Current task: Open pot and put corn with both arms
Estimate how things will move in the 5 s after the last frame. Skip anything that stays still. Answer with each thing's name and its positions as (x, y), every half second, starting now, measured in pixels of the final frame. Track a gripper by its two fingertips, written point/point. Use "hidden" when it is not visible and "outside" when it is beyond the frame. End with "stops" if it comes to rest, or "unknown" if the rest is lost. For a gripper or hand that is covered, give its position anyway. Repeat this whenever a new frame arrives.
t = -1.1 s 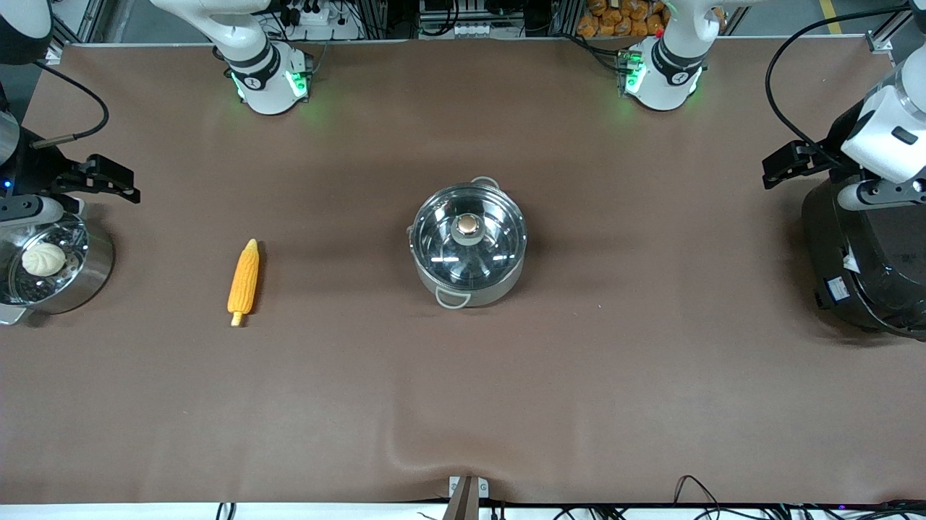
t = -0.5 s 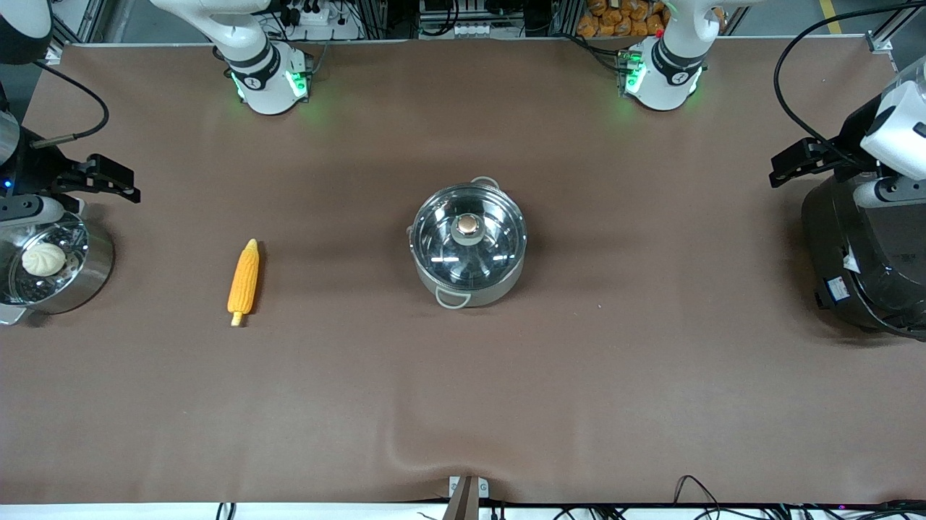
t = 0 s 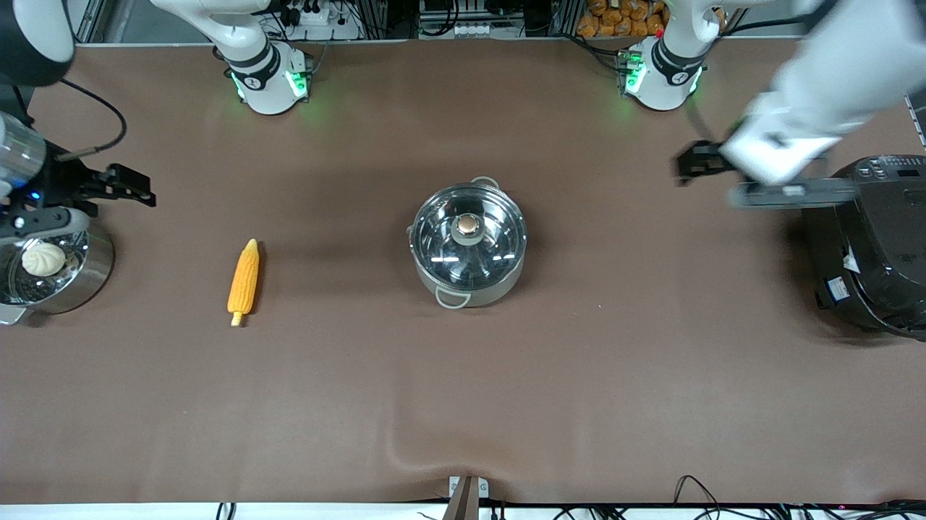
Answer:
glass pot lid with knob: (467, 234) (467, 234) (467, 234) (467, 234) (467, 234) (467, 234) (467, 234) (517, 251) (593, 275) (654, 292) (657, 285)
robot's left gripper: (686, 182)/(744, 180) (498, 196)/(547, 190) (454, 232)/(497, 221) (448, 231)/(489, 221) (449, 231)/(488, 221) (452, 230)/(482, 222) (455, 230)/(477, 225) (474, 232)/(497, 225) (604, 274)/(628, 266) (650, 292)/(672, 287) (654, 279)/(673, 275)
robot's right gripper: (98, 211)/(152, 201) (147, 236)/(194, 226) (185, 254)/(228, 245) (215, 262)/(256, 251) (222, 273)/(259, 265) (220, 276)/(258, 268) (214, 280)/(250, 276) (221, 284)/(257, 281) (226, 283)/(260, 281) (236, 284)/(253, 283) (238, 285)/(253, 284)

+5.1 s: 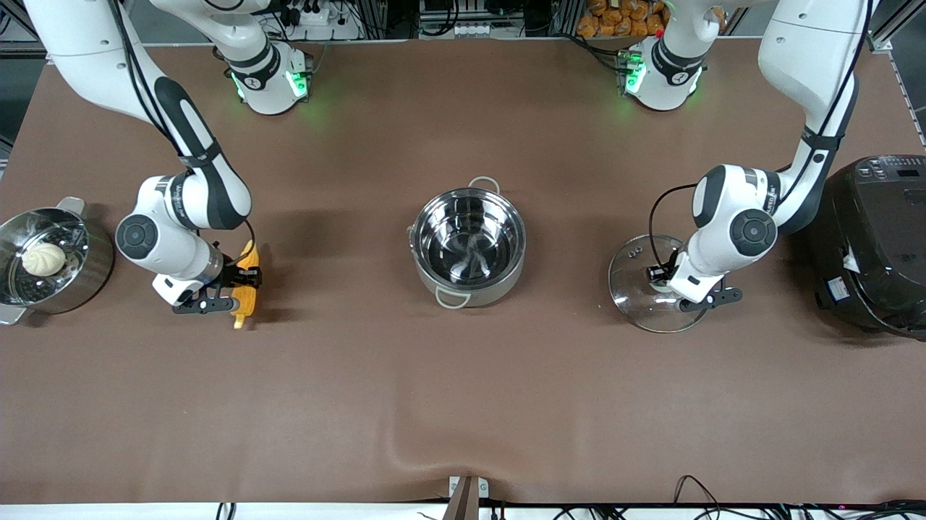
yellow corn cob: (246, 283) (285, 266) (370, 237) (425, 229) (451, 236) (462, 238) stops
robot's left gripper: (653, 279)/(672, 275) (670, 292)/(708, 282) (748, 277)/(799, 262) (757, 245)/(814, 235) (754, 218)/(813, 211) (753, 212)/(811, 204) (751, 214)/(808, 207) (751, 215)/(808, 207) (751, 215)/(809, 208) (752, 215)/(810, 208) (759, 215)/(817, 207)
robot's right gripper: (239, 285)/(254, 284) (269, 273)/(285, 273) (361, 238)/(379, 239) (420, 223)/(437, 224) (445, 233)/(463, 233) (451, 234)/(468, 234) (450, 237)/(467, 236) (455, 232)/(474, 231) (440, 234)/(481, 233) (334, 261)/(381, 257) (182, 278)/(234, 270)

